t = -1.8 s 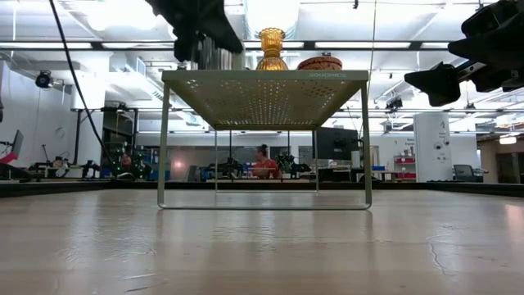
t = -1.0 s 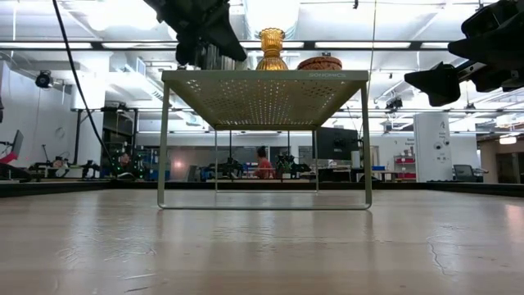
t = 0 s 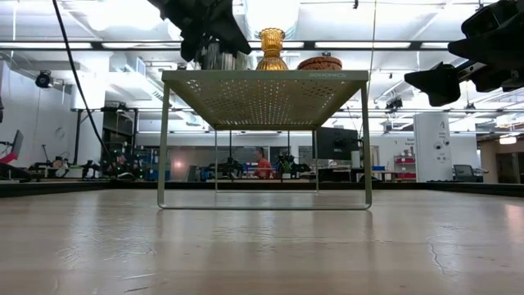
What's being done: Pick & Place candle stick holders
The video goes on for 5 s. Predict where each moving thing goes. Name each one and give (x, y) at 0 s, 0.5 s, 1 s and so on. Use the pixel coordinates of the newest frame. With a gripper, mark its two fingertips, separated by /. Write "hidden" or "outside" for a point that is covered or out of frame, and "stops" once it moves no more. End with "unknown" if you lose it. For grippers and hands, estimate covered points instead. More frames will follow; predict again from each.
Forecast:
robot's left gripper: (233, 64)/(245, 49) (236, 53)/(249, 37) (226, 28)/(226, 10) (199, 43)/(178, 20) (213, 52)/(199, 34) (220, 55)/(212, 41) (204, 45)/(183, 15) outside outside outside outside

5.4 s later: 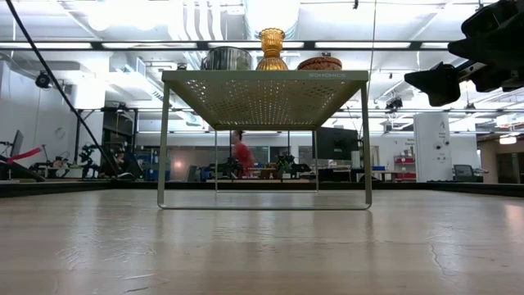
tall silver cylinder with tag: hidden hidden hidden hidden (32, 55) (133, 32) (178, 39) (218, 44) stops
robot's left gripper: outside outside outside outside (64, 42)/outside (163, 26)/outside (216, 40)/(208, 14) (224, 54)/(222, 38) (223, 54)/(220, 36) (223, 54)/(225, 40) (224, 49)/(222, 32)

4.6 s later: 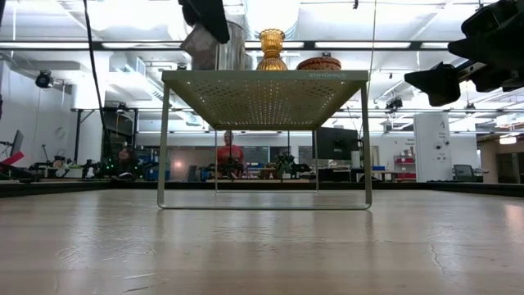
robot's left gripper: (222, 53)/(223, 43) (225, 49)/(223, 32) (226, 49)/(222, 31) (228, 48)/(224, 32) (233, 36)/(230, 17) (220, 10)/outside (155, 19)/outside (124, 19)/(124, 7) (121, 74)/(108, 65) (132, 16)/outside (121, 22)/(108, 10)

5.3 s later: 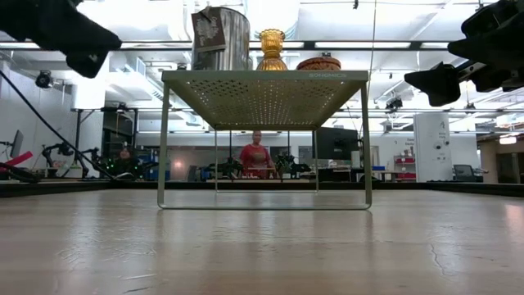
robot's left gripper: (120, 47)/(117, 44) (117, 43)/(117, 43) (114, 67)/(112, 66) (93, 48)/(90, 46) (103, 63)/(100, 62) stops

